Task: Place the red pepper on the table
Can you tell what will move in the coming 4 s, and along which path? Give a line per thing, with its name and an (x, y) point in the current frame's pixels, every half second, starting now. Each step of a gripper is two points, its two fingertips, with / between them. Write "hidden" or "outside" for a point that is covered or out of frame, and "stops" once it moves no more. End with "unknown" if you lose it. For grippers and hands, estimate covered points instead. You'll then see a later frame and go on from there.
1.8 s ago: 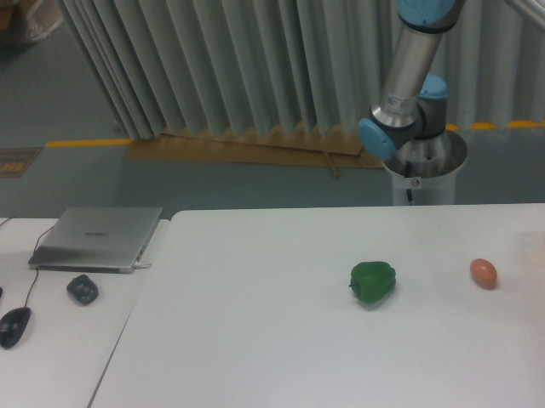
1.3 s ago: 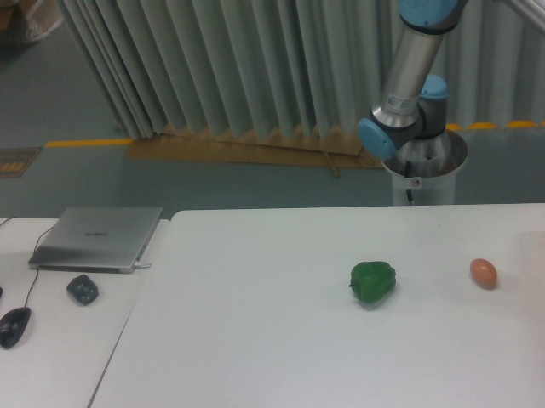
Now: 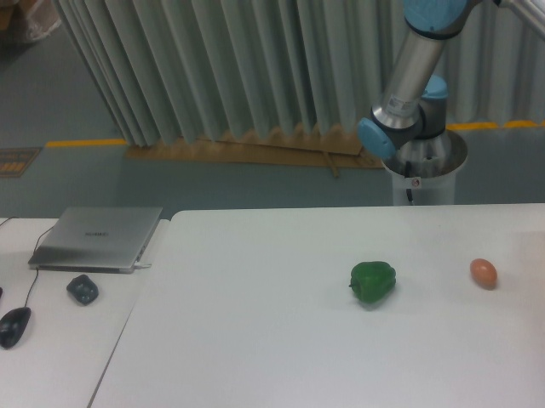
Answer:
red bell pepper: hidden hidden hidden hidden hidden (419, 323) (436, 334) (444, 339) (444, 340)
black two-finger gripper: outside outside outside outside outside (397, 329)/(431, 326) (389, 318)/(440, 317) (402, 287)/(451, 298) (490, 257)/(512, 264)

